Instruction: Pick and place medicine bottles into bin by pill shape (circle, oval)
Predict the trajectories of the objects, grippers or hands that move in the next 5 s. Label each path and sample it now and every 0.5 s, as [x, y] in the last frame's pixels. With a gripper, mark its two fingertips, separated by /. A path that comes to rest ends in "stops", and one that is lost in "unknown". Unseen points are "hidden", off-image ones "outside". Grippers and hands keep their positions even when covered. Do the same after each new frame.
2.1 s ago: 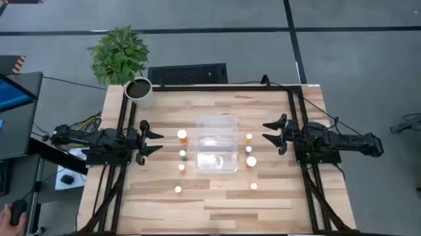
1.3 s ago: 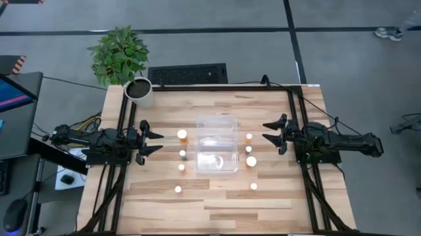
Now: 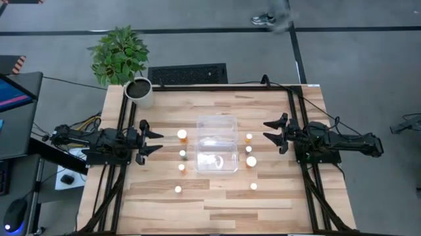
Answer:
small orange pill bottle with white cap: [249, 138] [249, 138] [249, 138] [249, 138] [249, 138] [249, 138] [249, 138] [249, 138] [249, 138] [247, 135] [240, 133]
robot's left gripper: [164, 137]/[163, 146] [164, 136]/[164, 144] [163, 131]/[164, 139] [159, 123]/[161, 134] stops
robot's right gripper: [262, 133]/[263, 123] [262, 133]/[263, 123] [263, 132]/[264, 123] [266, 122]/[270, 113] [258, 127]/[263, 119] [250, 134]/[255, 125] [247, 138]/[251, 129] [246, 140]/[250, 131] [246, 136]/[248, 132] [245, 135]/[247, 131] [241, 122]/[243, 118]

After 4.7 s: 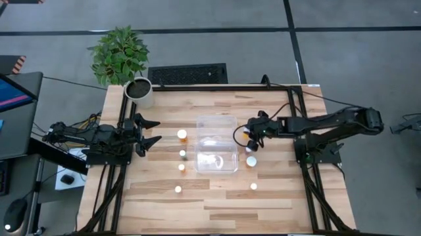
small orange pill bottle with white cap: [246, 134] [236, 133] [225, 132] [214, 131] [208, 130] stops
robot's right gripper: [243, 131]/[245, 127] [236, 119]/[237, 114] [223, 128]/[224, 123] [209, 132]/[209, 127] [205, 130]/[206, 125] [204, 130]/[205, 125] [204, 130]/[205, 125] [204, 131]/[205, 126] [203, 132]/[205, 124] [217, 129]/[218, 119] [241, 135]/[243, 125]

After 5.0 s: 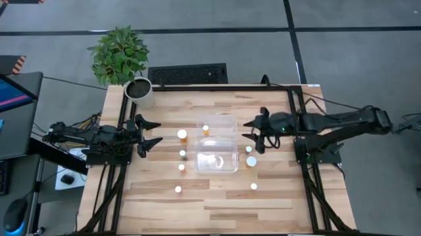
robot's right gripper: [241, 135]/[243, 125] [213, 133]/[214, 123] [191, 138]/[190, 124] [178, 140]/[177, 126] [180, 140]/[179, 127] [180, 139]/[180, 126] [180, 138]/[180, 125] [180, 140]/[180, 127] [181, 141]/[181, 129] [183, 143]/[182, 131] [180, 140]/[180, 129]

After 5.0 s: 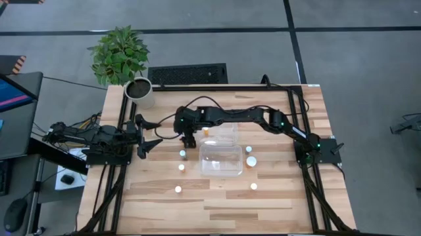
large orange pill bottle with white cap: [182, 136] [182, 136] [183, 136] [185, 132] [203, 132] [221, 143] [213, 150] [207, 156] stops
robot's right gripper: [180, 140]/[180, 129] [181, 141]/[180, 130] [182, 139]/[181, 131] [181, 137]/[181, 129] [203, 130]/[202, 120] [227, 157]/[226, 146] [211, 158]/[211, 148] [206, 159]/[206, 150] stops

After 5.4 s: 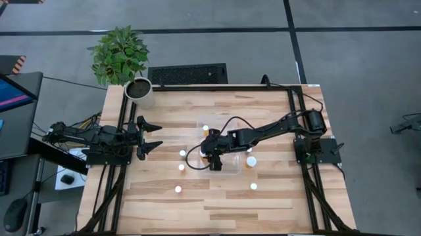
robot's right gripper: [203, 157]/[203, 148] [204, 158]/[204, 149] [204, 159]/[205, 148] [205, 160]/[205, 150] [215, 151]/[214, 140] [253, 137]/[257, 127] [249, 146]/[252, 136] [246, 150]/[248, 140] stops

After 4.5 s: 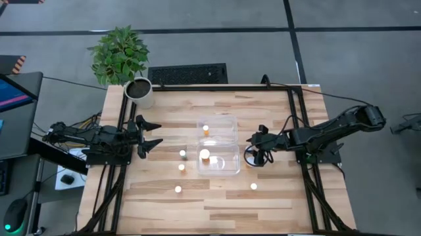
small dark pill bottle with white cap: [248, 151] [248, 151] [248, 150] [248, 149] [249, 146] [242, 141] [226, 150] [217, 158] stops
robot's right gripper: [245, 151]/[247, 141] [246, 151]/[248, 142] [245, 152]/[247, 143] [245, 151]/[247, 144] [246, 147]/[247, 142] [240, 140]/[241, 134] [221, 156]/[221, 150] [214, 161]/[213, 156] stops

